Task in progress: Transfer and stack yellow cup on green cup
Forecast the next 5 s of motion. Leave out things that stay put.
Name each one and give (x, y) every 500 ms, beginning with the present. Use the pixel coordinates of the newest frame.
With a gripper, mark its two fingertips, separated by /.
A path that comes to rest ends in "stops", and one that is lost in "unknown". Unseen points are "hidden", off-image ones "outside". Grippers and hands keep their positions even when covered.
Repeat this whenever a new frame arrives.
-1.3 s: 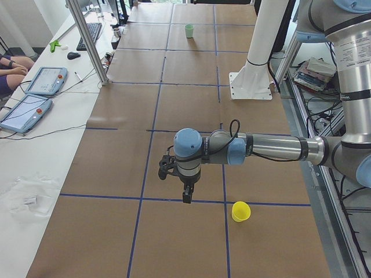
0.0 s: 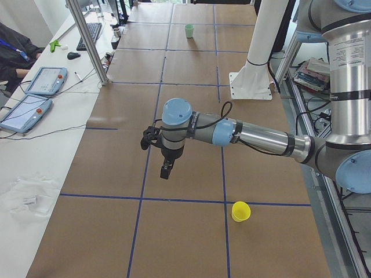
robot's left gripper: (166, 177)/(173, 159) (169, 165)/(169, 148) (179, 161)/(172, 149) (197, 168)/(183, 160) (222, 171)/(203, 166) (242, 181)/(223, 178) (249, 192)/(230, 188) (252, 201)/(233, 197) (252, 207)/(233, 202) (252, 215)/(233, 210) (251, 222)/(232, 217)

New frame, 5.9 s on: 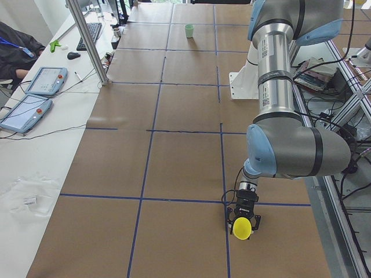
yellow cup: (242, 228) (220, 233) (199, 237) (154, 224) (127, 173) (112, 127) (124, 96) (136, 66) (144, 60) (152, 55) (156, 54)
robot's left gripper: (247, 240)/(231, 235) (234, 248)/(218, 242) (203, 251)/(187, 244) (157, 237)/(145, 226) (119, 185)/(115, 171) (101, 133)/(104, 120) (109, 91)/(115, 83) (131, 75)/(135, 68) (143, 65)/(145, 58) (150, 61)/(152, 55) (153, 61)/(154, 55)
robot's right gripper: (194, 6)/(193, 2) (195, 6)/(193, 2) (195, 6)/(193, 2) (195, 6)/(194, 2) (195, 7)/(194, 3) (195, 7)/(194, 3) (194, 6)/(192, 2) (188, 7)/(186, 2) (178, 10)/(177, 6) (168, 13)/(168, 9) (165, 18)/(166, 13)

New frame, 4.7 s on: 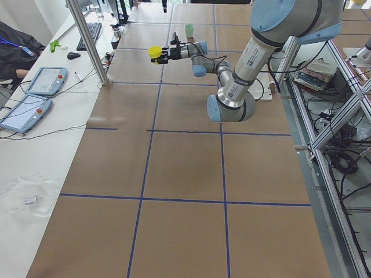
robot's right gripper: (166, 14)/(166, 10) (163, 22)/(165, 17) (155, 31)/(157, 26) (151, 40)/(153, 32) (156, 48)/(157, 40) (158, 50)/(158, 43) (158, 53)/(158, 47) stops

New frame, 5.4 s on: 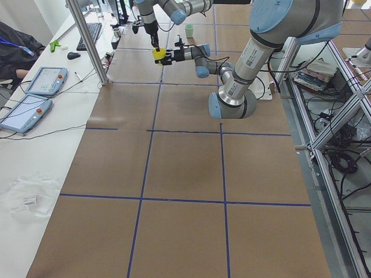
yellow cup: (159, 56) (158, 55) (152, 43) (145, 29) (145, 22) (155, 17) (169, 14) (181, 15) (191, 17) (191, 21) (190, 21)
robot's left gripper: (155, 62)/(156, 57) (155, 63)/(156, 57) (156, 65)/(157, 58) (154, 67)/(155, 60) (141, 70)/(142, 63) (130, 74)/(135, 67) (128, 91)/(134, 82) (143, 93)/(148, 83) (157, 91)/(161, 80) stops
robot's right gripper: (158, 53)/(159, 51) (158, 52)/(158, 51) (155, 43)/(155, 43) (144, 22)/(144, 22) (144, 16)/(144, 16) (156, 13)/(156, 13) (170, 10)/(170, 10) (183, 11)/(183, 11) (191, 13)/(191, 13) (191, 17)/(190, 17) (190, 18)/(190, 18)

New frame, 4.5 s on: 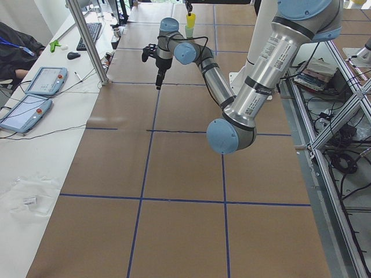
yellow cup: (191, 21) (190, 21) (190, 21) (190, 21) (189, 24) (189, 28) stops
robot's left gripper: (159, 90)/(162, 79) (159, 90)/(163, 79) (159, 89)/(163, 78) (159, 88)/(163, 78) (159, 88)/(163, 78) (159, 88)/(163, 78) (159, 89)/(163, 78) (157, 97)/(163, 86) (152, 133)/(161, 120) (177, 173)/(182, 156) (190, 191)/(194, 172)
robot's right gripper: (191, 17)/(190, 17) (190, 18)/(190, 17) (189, 17)/(189, 17) (189, 17)/(189, 17) (189, 17)/(189, 17) (189, 18)/(188, 17) (189, 16)/(187, 12) (192, 6)/(191, 1) (195, 4)/outside stops

